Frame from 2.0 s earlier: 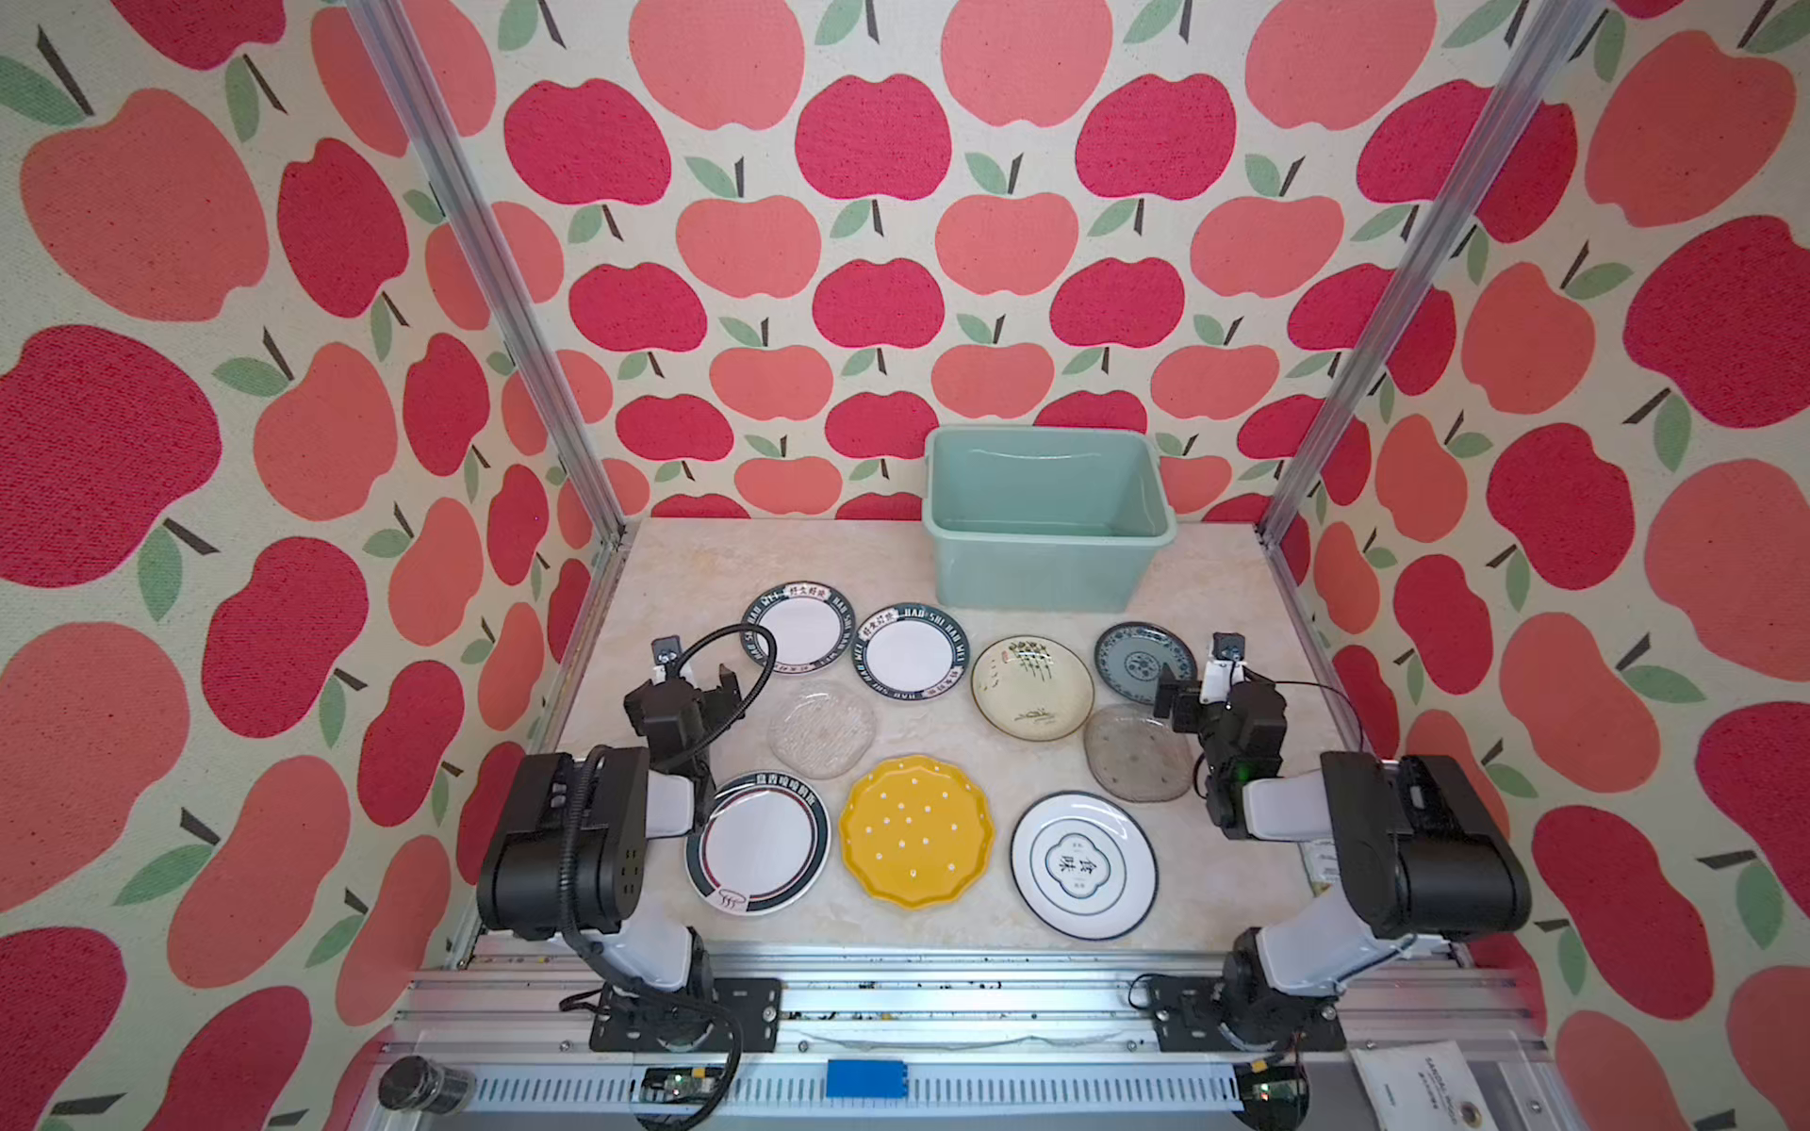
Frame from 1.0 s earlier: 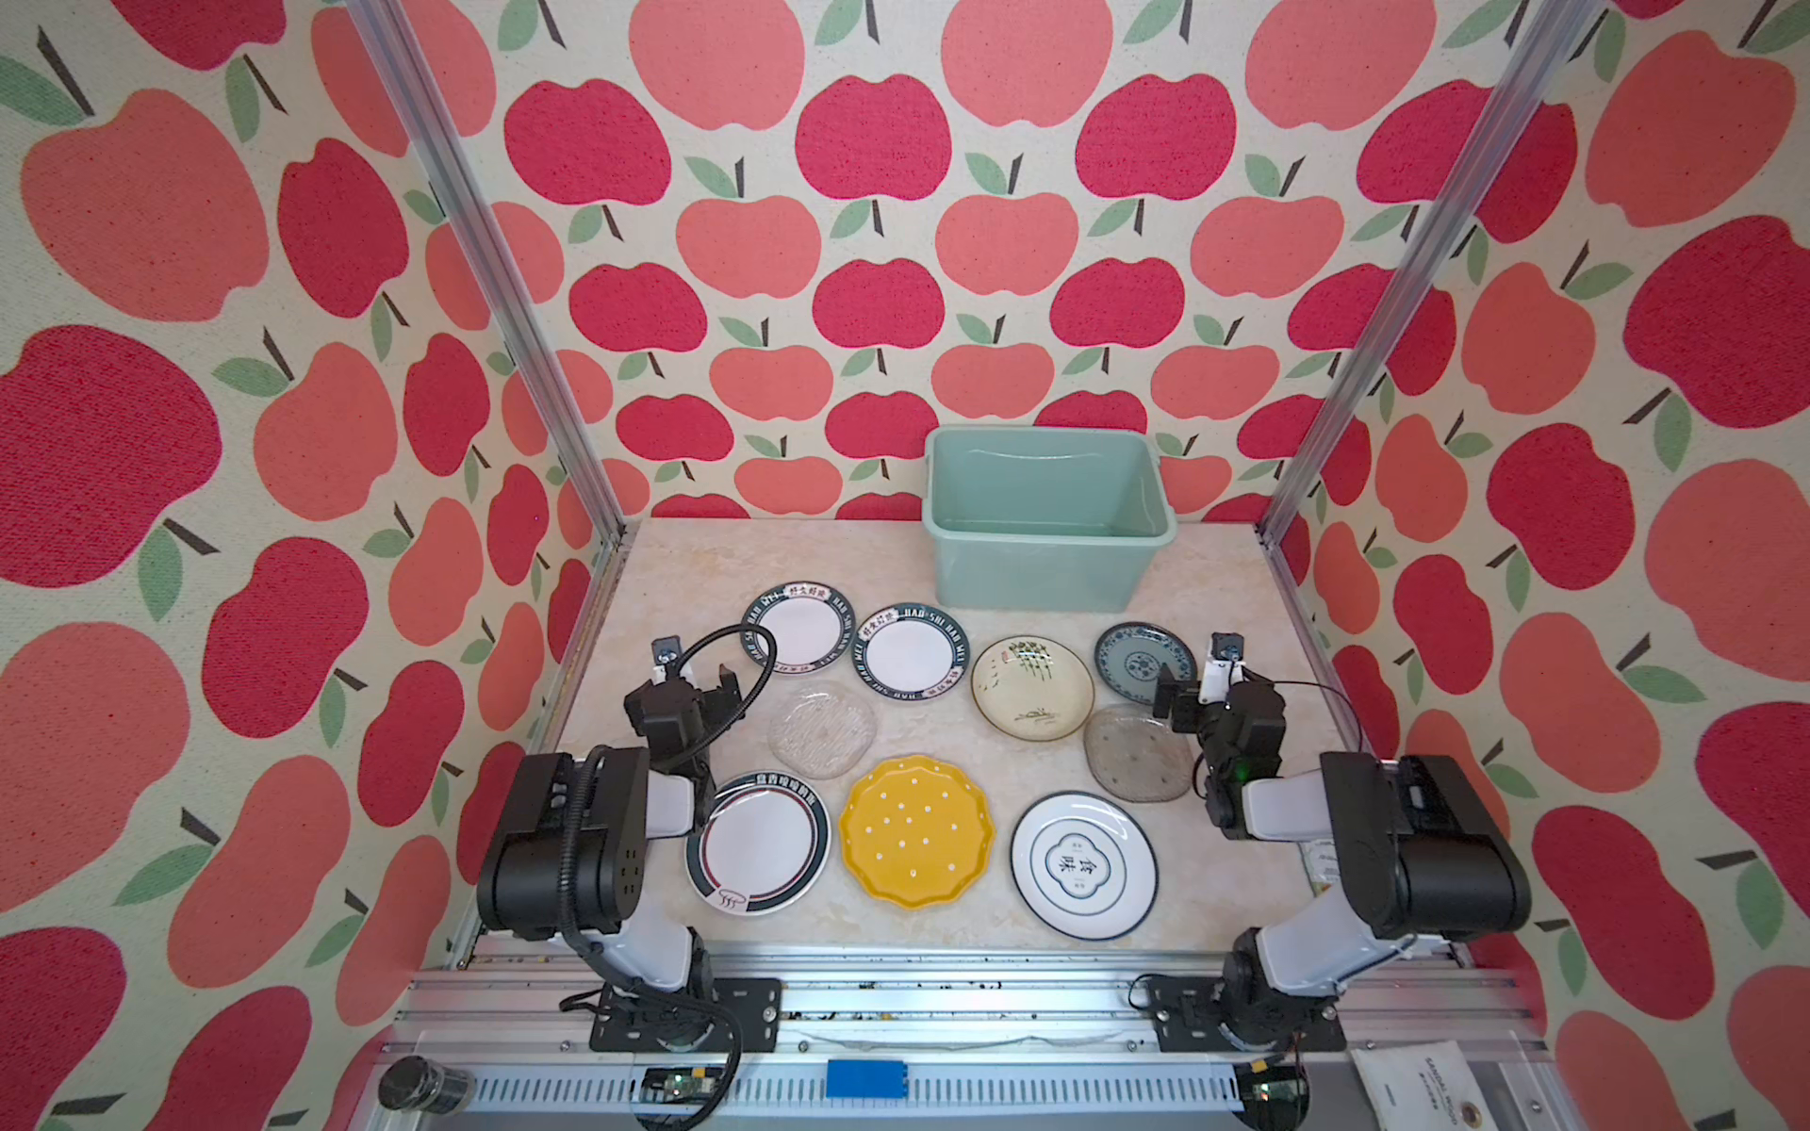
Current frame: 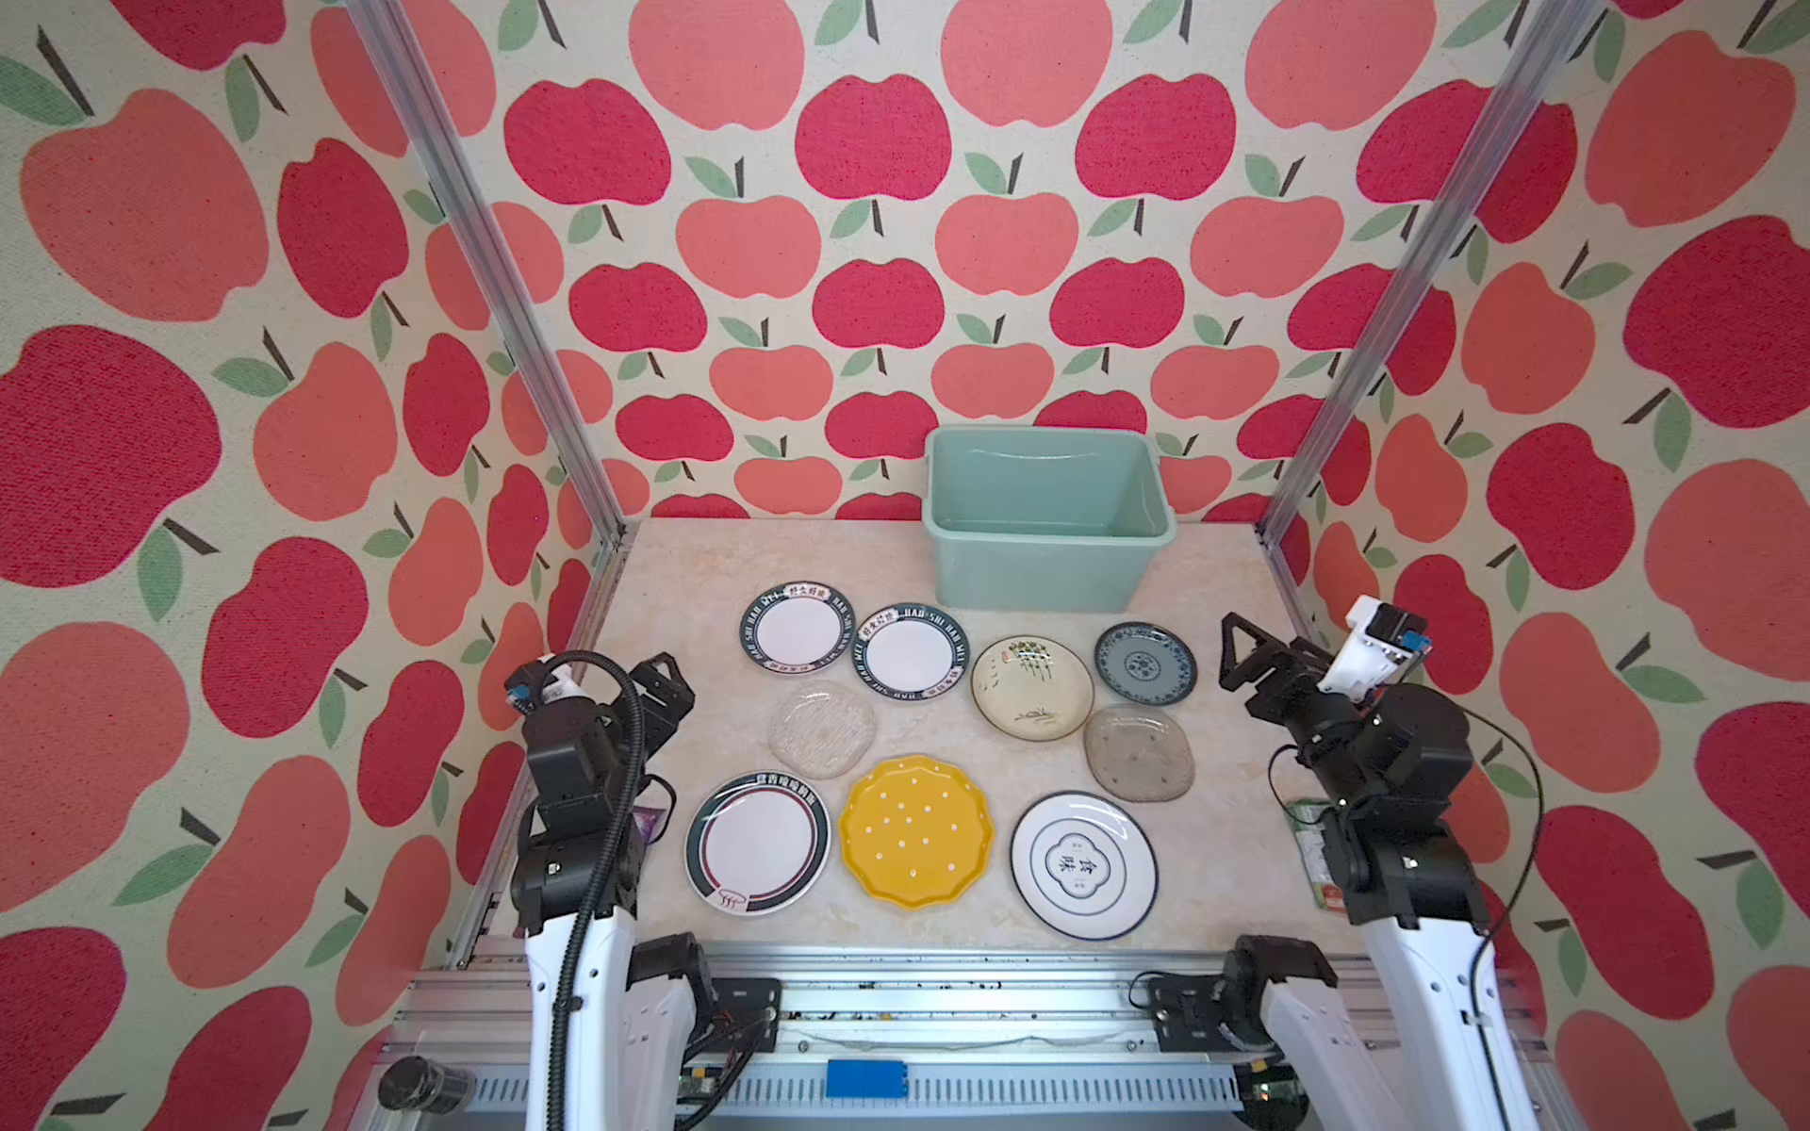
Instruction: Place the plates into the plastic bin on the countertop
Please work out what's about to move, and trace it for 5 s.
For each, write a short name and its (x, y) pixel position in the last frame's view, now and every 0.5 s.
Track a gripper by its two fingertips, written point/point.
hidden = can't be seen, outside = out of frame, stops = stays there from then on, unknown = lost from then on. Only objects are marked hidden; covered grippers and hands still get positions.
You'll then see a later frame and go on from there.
yellow dotted plate: (914, 828) (914, 828) (914, 828) (914, 828) (914, 828) (914, 828) (929, 821) (931, 804) (922, 786) (914, 775) (908, 766)
robot's left gripper: (617, 710)/(668, 657) (731, 817)/(788, 761) (785, 879)/(844, 821) (805, 884)/(853, 815) (811, 882)/(858, 813) (817, 878)/(863, 810) (821, 880)/(873, 815) (841, 852)/(890, 803) (855, 836)/(898, 792) (861, 817)/(889, 786) (863, 802)/(876, 785)
robot's right gripper: (1228, 616)/(1291, 641) (1066, 737)/(1117, 749) (974, 792)/(1029, 791) (956, 795)/(998, 795) (964, 803)/(984, 803) (976, 805)/(982, 806) (992, 800)/(997, 800) (999, 791)/(1003, 792) (994, 780)/(999, 782) (982, 775)/(986, 777) (980, 769)/(984, 771)

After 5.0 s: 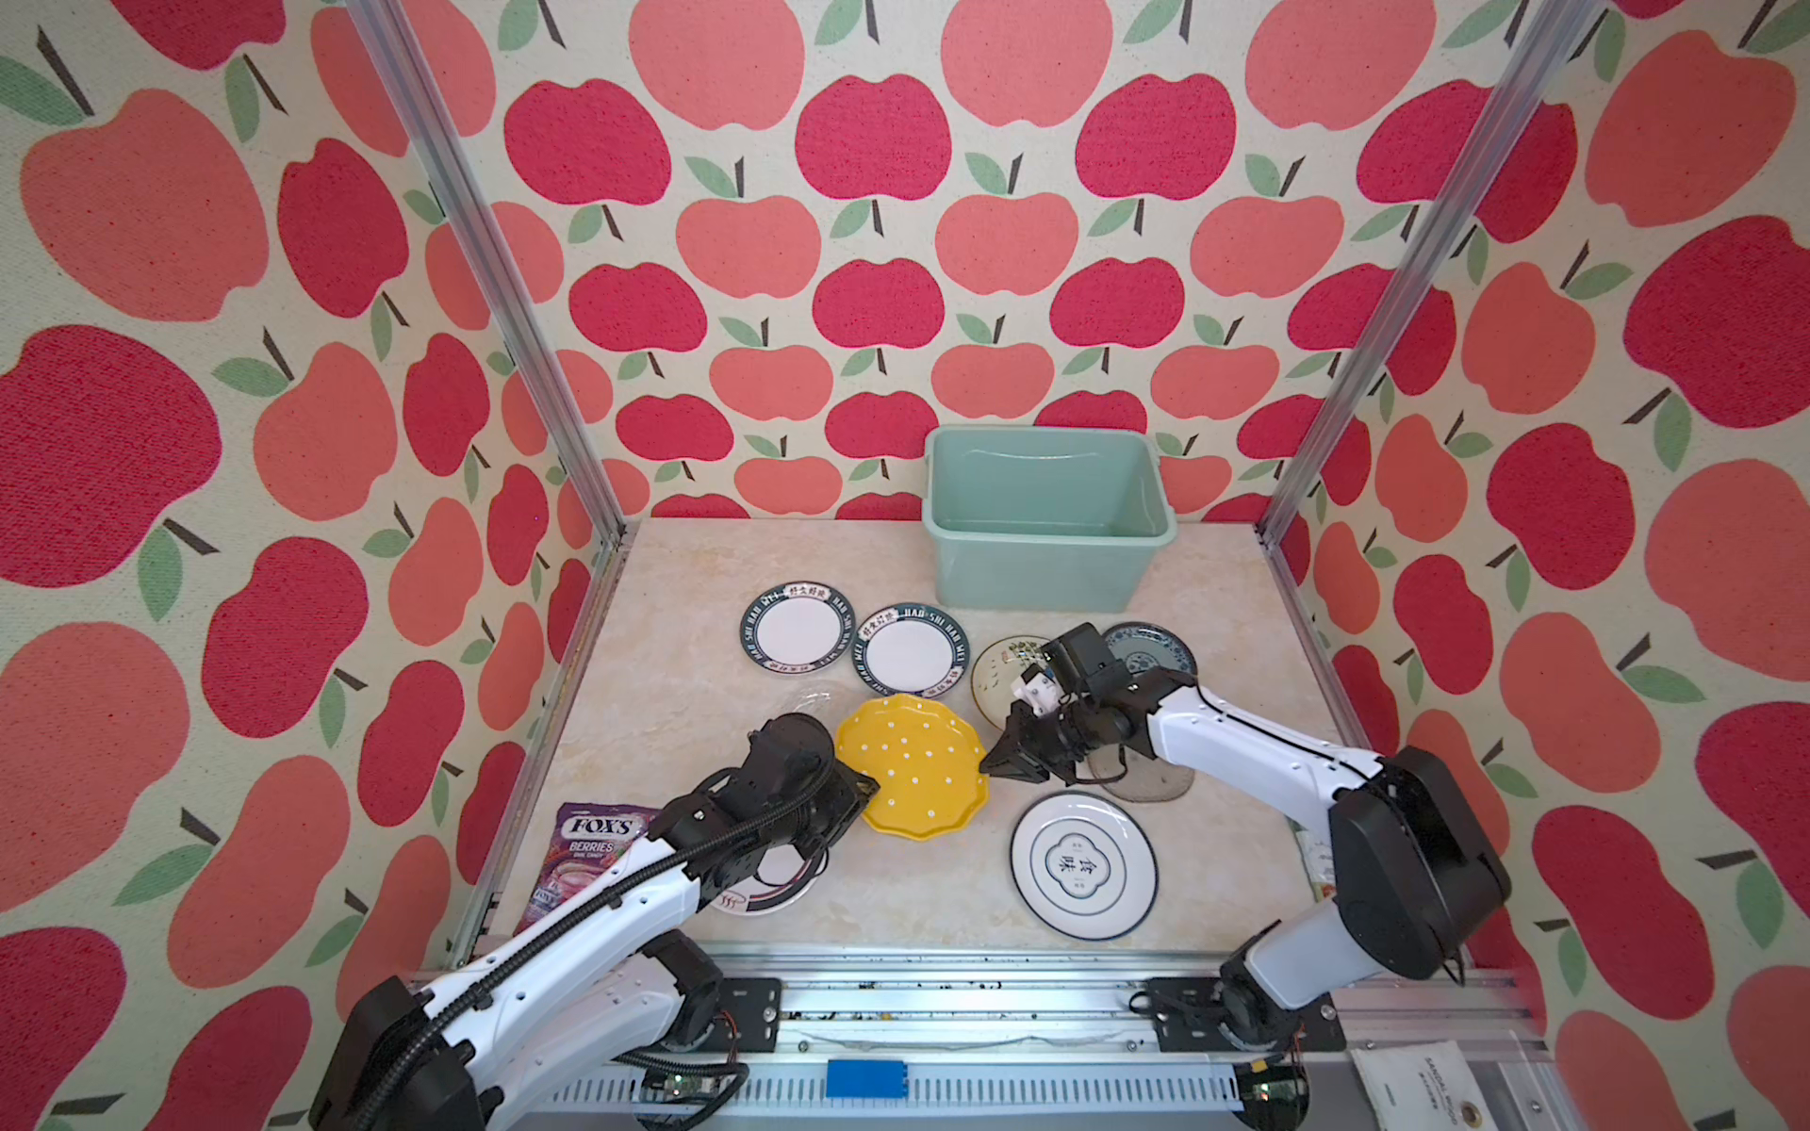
yellow dotted plate: (908, 766) (911, 756) (913, 745) (928, 707) (957, 704) (978, 679) (1018, 659) (1044, 534) (1029, 472) (1027, 478) (1007, 512)
robot's left gripper: (863, 802)/(876, 785) (864, 797)/(874, 783) (869, 780)/(878, 766) (880, 741)/(890, 728) (911, 738)/(922, 726) (927, 717)/(936, 704) (913, 693)/(945, 650) (806, 621)/(848, 578) (805, 631)/(852, 595) (815, 645)/(862, 611) (820, 649)/(867, 616)
robot's right gripper: (980, 769)/(984, 771) (968, 760)/(987, 775) (959, 739)/(980, 761) (1012, 714)/(1037, 739) (998, 732)/(1011, 754) (1009, 705)/(1011, 716) (1047, 682)/(1052, 692) (1075, 552)/(1082, 563) (1055, 480)/(1062, 490) (1051, 485)/(1059, 494) (1036, 521)/(1045, 527)

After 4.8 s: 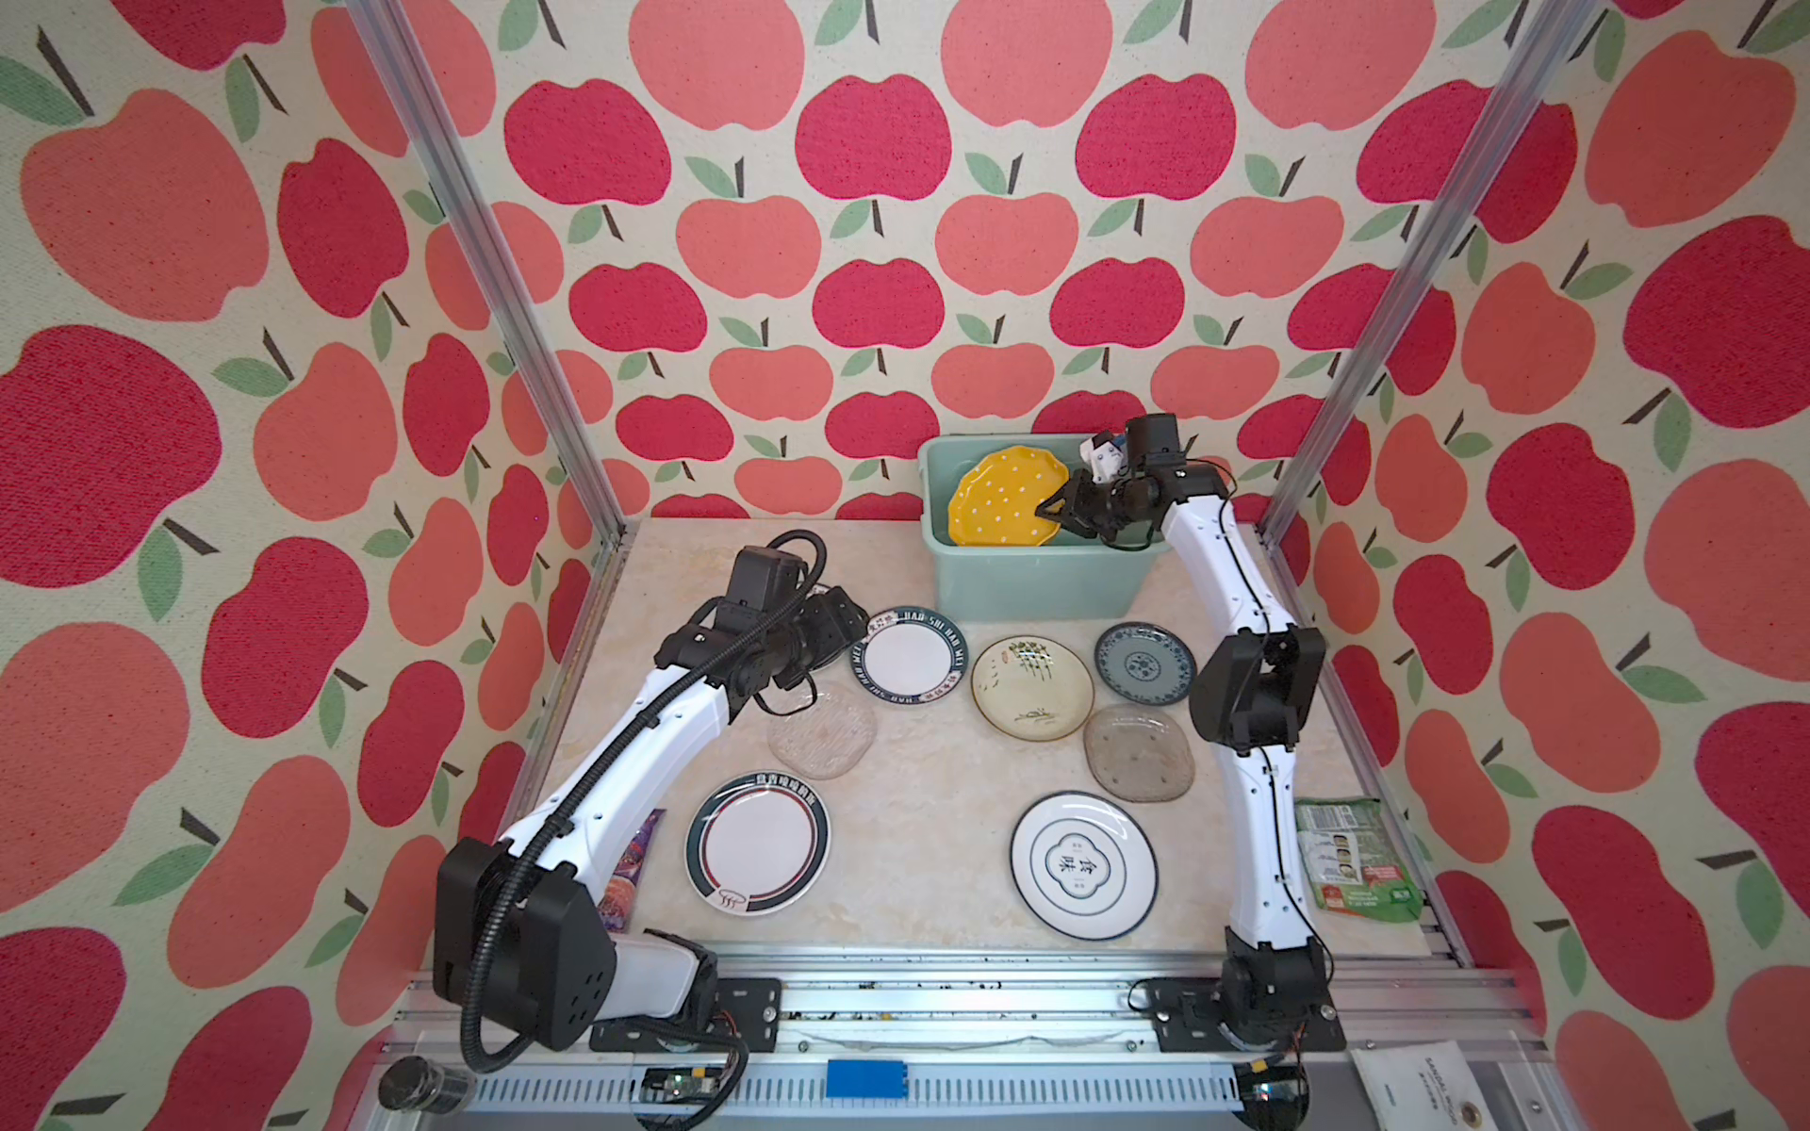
yellow dotted plate: (1010, 503) (1004, 526) (1004, 536) (1004, 544) (1000, 552) stops
robot's left gripper: (820, 650)/(867, 616) (820, 649)/(867, 616) (822, 652)/(868, 619) (824, 656)/(871, 623) (824, 658)/(871, 624) (826, 662)/(873, 628) (824, 654)/(872, 621) (758, 647)/(815, 617) (817, 741)/(873, 720) (910, 813)/(971, 790) (956, 846)/(1013, 813)
robot's right gripper: (1037, 509)/(1046, 515) (1032, 534)/(1041, 538) (1028, 554)/(1037, 557) (1028, 552)/(1040, 556) (1023, 561)/(1043, 566) (1034, 560)/(1058, 564) (1042, 551)/(1068, 555) (1087, 462)/(1118, 465) (1113, 670)/(1149, 671) (1133, 776)/(1179, 790) (1138, 841)/(1190, 866)

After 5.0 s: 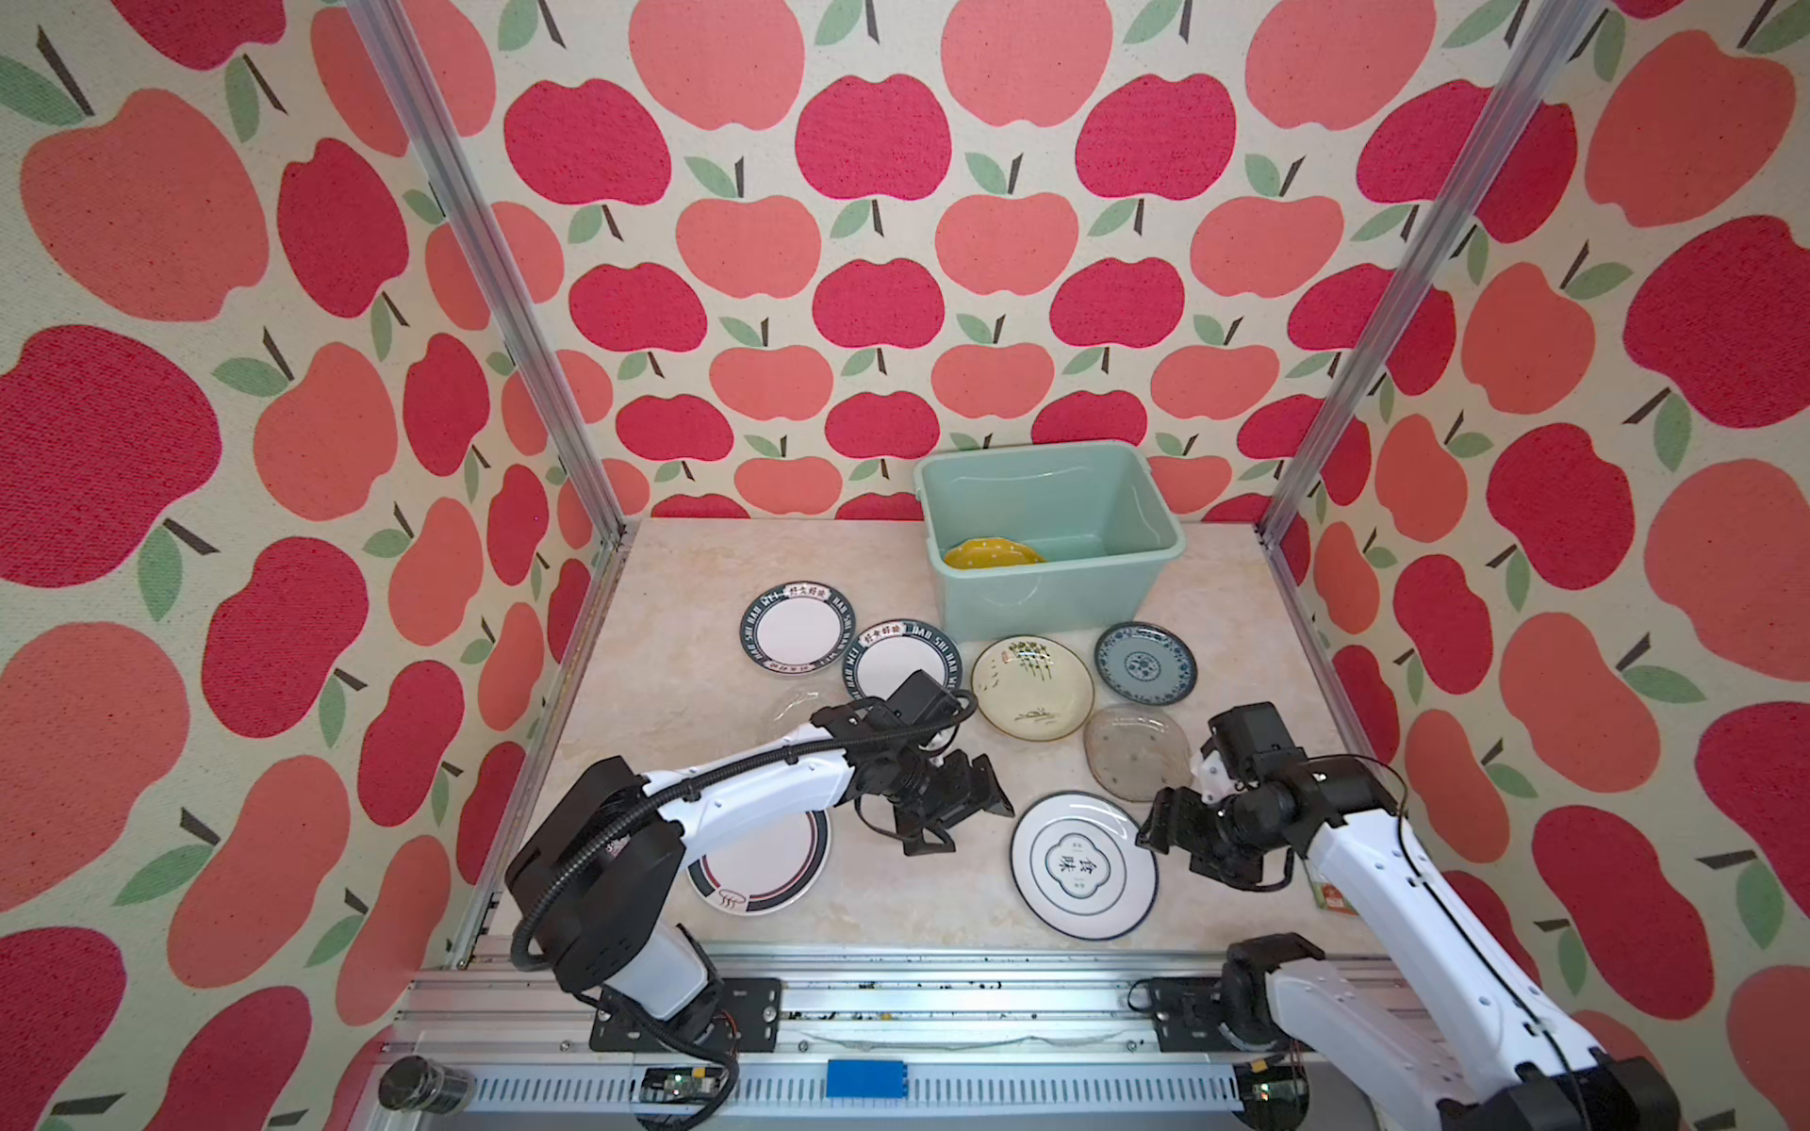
white plate with black emblem: (1083, 865) (1081, 863) (1063, 860) (1045, 848) (1037, 834) (1029, 820) (1041, 721) (1053, 622) (1056, 545) (1044, 500) (1030, 525)
robot's left gripper: (956, 846)/(1013, 813) (977, 855)/(1028, 814) (969, 856)/(1015, 816) (969, 856)/(1009, 819) (970, 856)/(1010, 820) (970, 856)/(1010, 820) (958, 833)/(1002, 803) (883, 666)/(951, 658) (830, 567)/(908, 565) (834, 568)/(906, 558) (855, 568)/(924, 554)
robot's right gripper: (1138, 841)/(1190, 866) (1118, 856)/(1166, 887) (1096, 852)/(1134, 879) (1083, 843)/(1115, 864) (1075, 816)/(1096, 831) (1064, 831)/(1075, 837) (1093, 807)/(1097, 809) (1124, 681)/(1128, 683) (1108, 522)/(1111, 524) (1081, 506)/(1084, 508) (1065, 528)/(1068, 529)

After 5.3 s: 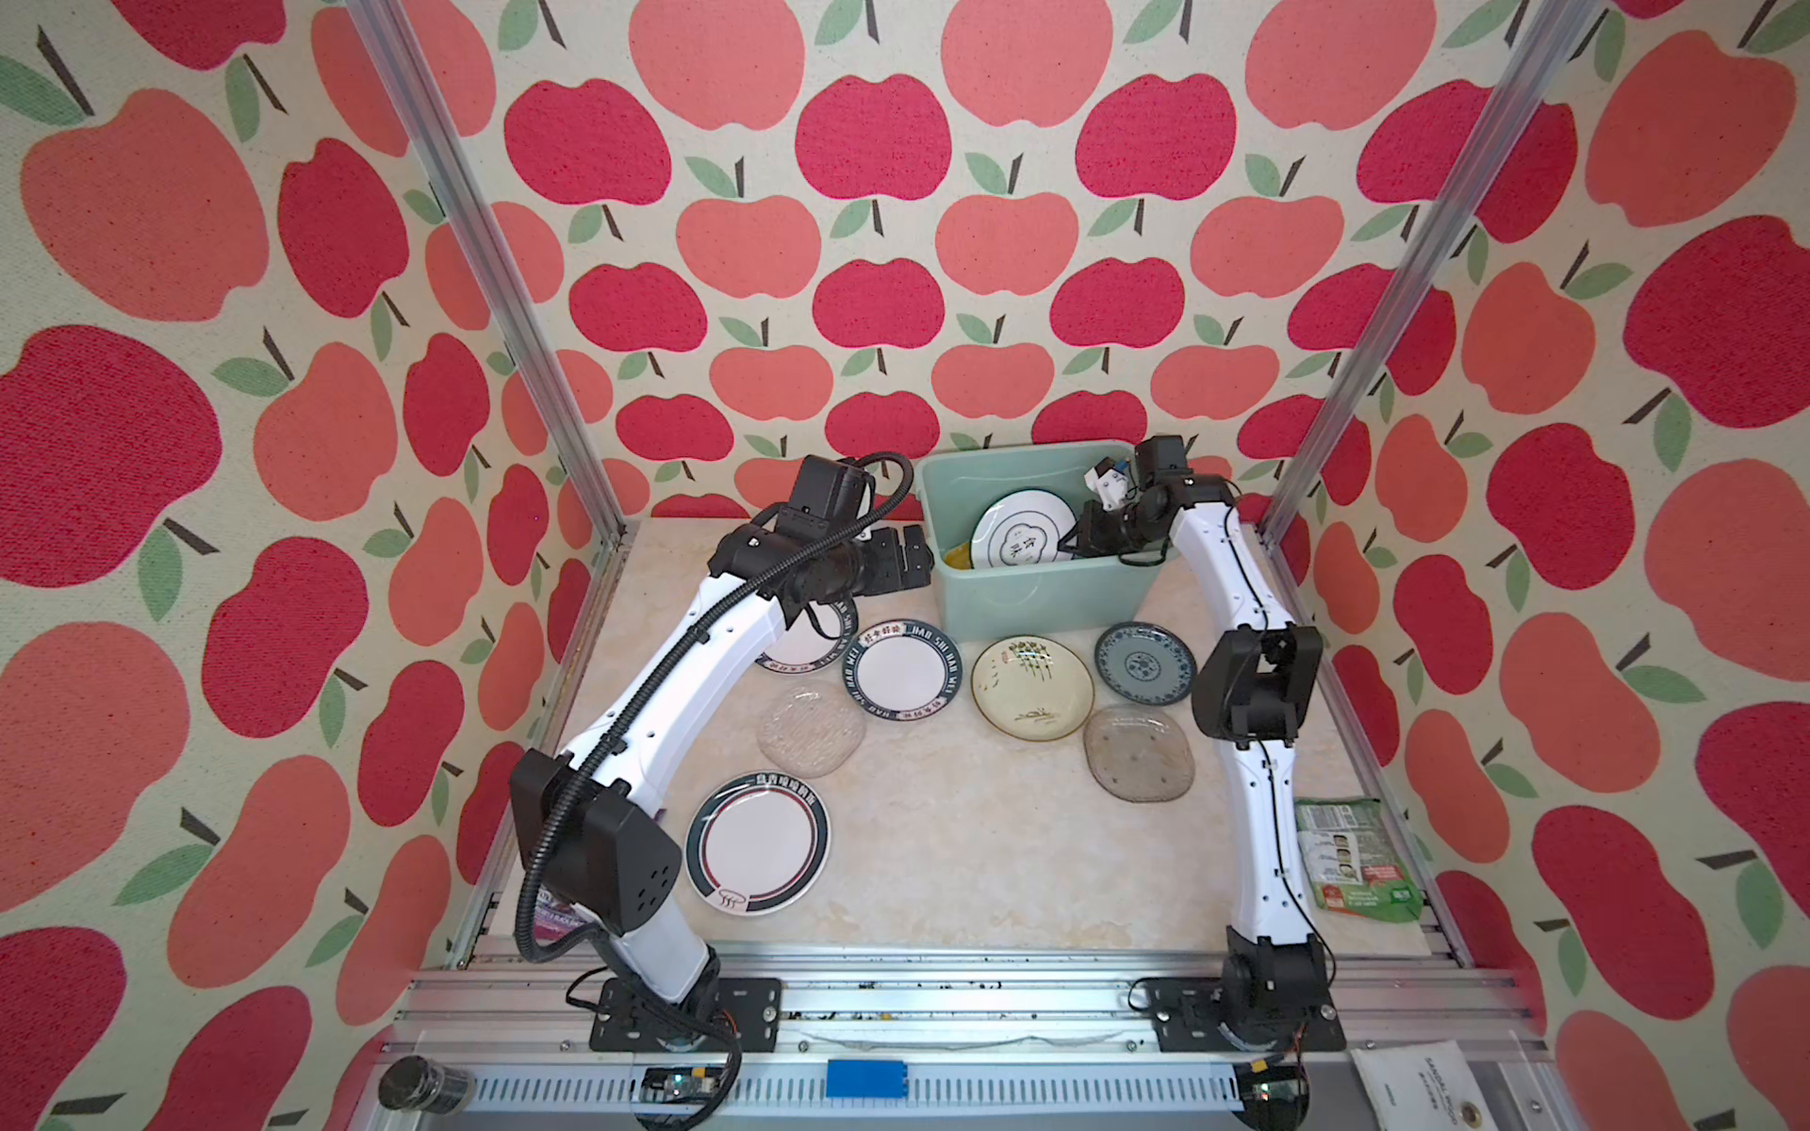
white plate with black emblem: (1027, 540) (1021, 557) (1005, 564) stops
robot's left gripper: (863, 573)/(932, 560) (863, 579)/(933, 566) (865, 586)/(934, 573) (865, 587)/(934, 575) (859, 579)/(929, 566) (817, 567)/(893, 556) (715, 592)/(802, 574) (661, 723)/(750, 693) (668, 823)/(752, 779) (653, 849)/(717, 782) (656, 819)/(706, 752)
robot's right gripper: (1058, 545)/(1061, 546) (1053, 555)/(1061, 558) (1053, 563)/(1066, 566) (1043, 568)/(1062, 571) (1044, 551)/(1073, 555) (1038, 533)/(1072, 536) (1032, 489)/(1070, 491) (998, 583)/(1038, 582) (942, 729)/(981, 728) (866, 802)/(907, 818) (834, 812)/(870, 853)

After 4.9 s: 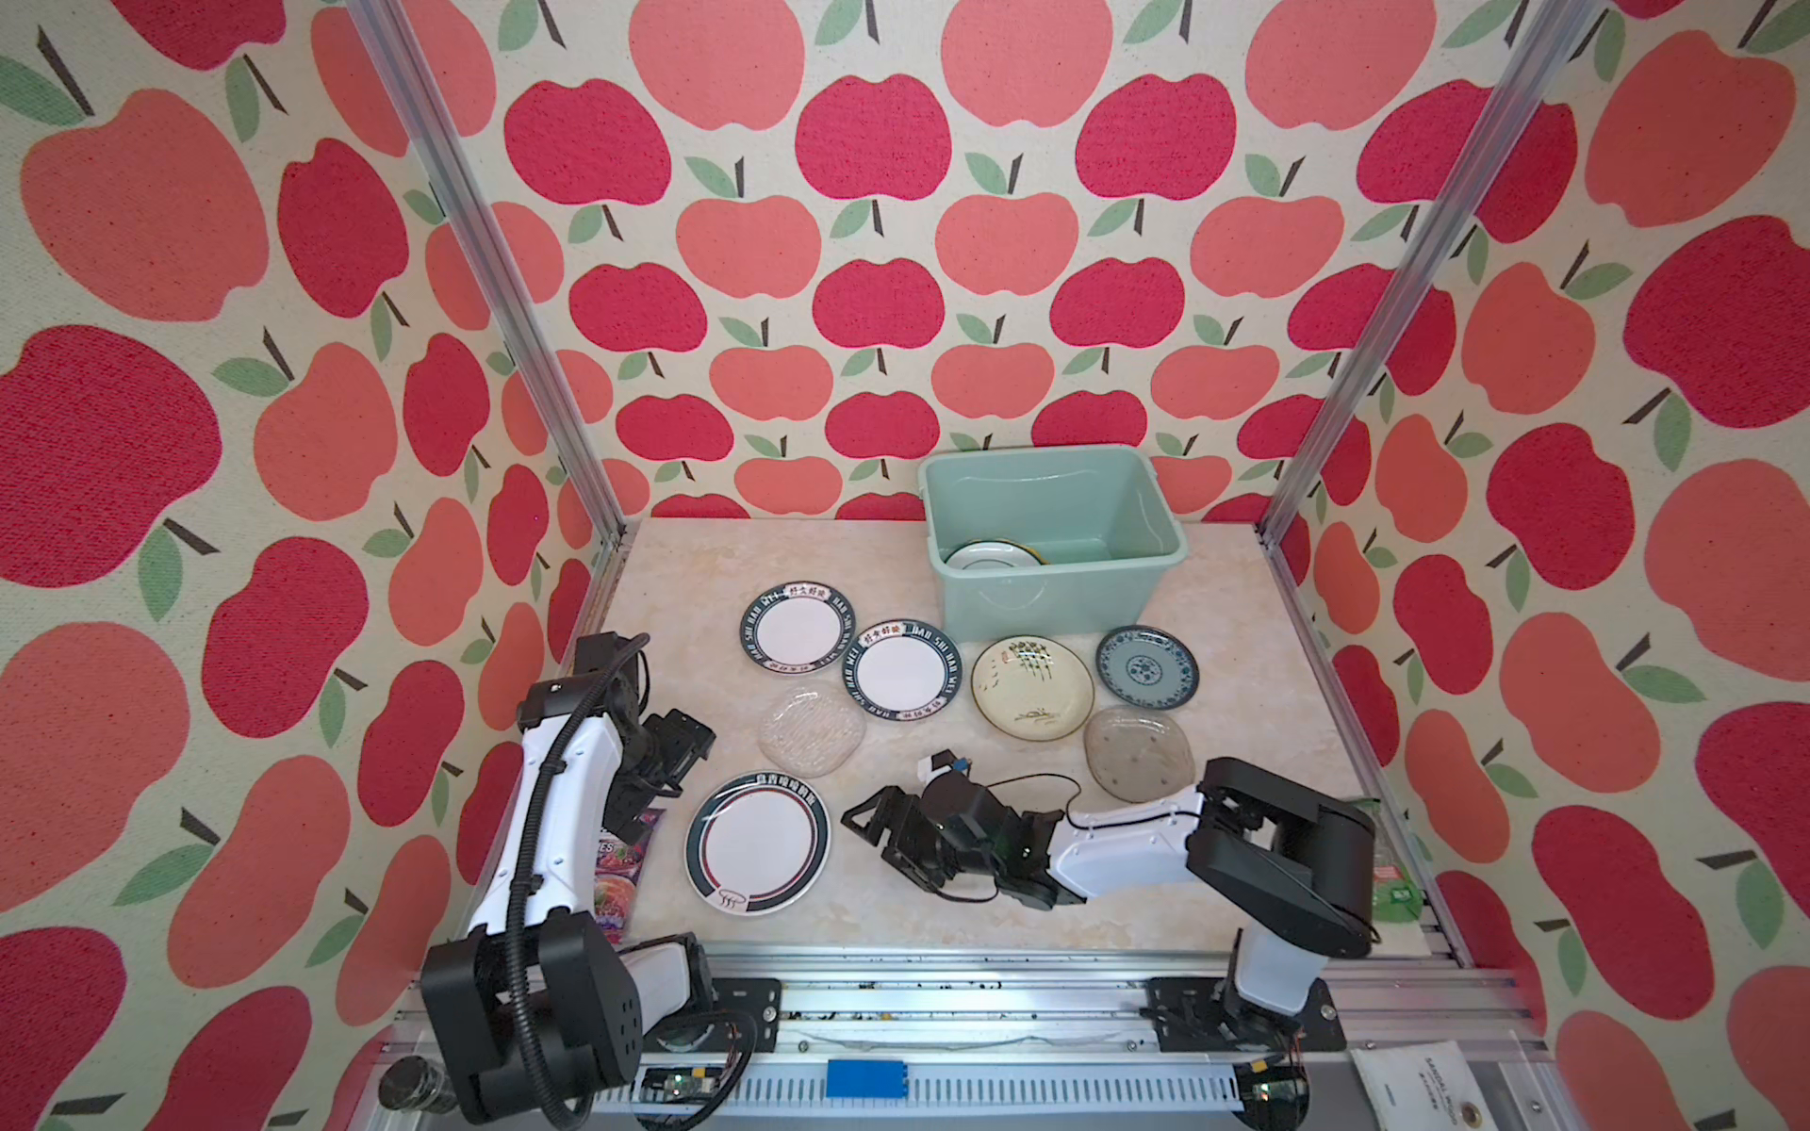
white plate with green and red rim: (758, 843) (758, 843) (756, 836) (759, 833) (764, 836) (775, 839) (816, 822) (962, 696) (1079, 575) (1096, 514) (1091, 496)
robot's left gripper: (652, 826)/(703, 758) (676, 821)/(722, 757) (687, 841)/(730, 776) (696, 847)/(733, 782) (696, 847)/(733, 782) (691, 846)/(728, 778) (677, 790)/(725, 720) (709, 704)/(767, 650) (795, 645)/(867, 621) (836, 594)/(917, 596) (852, 583)/(930, 584)
robot's right gripper: (845, 817)/(883, 852) (822, 810)/(851, 857) (801, 814)/(831, 860) (794, 816)/(822, 860) (800, 839)/(814, 860) (806, 854)/(810, 861) (845, 860)/(848, 864) (1010, 692)/(1013, 695) (1117, 628)/(1121, 630) (1133, 551)/(1136, 554) (1127, 499)/(1130, 501)

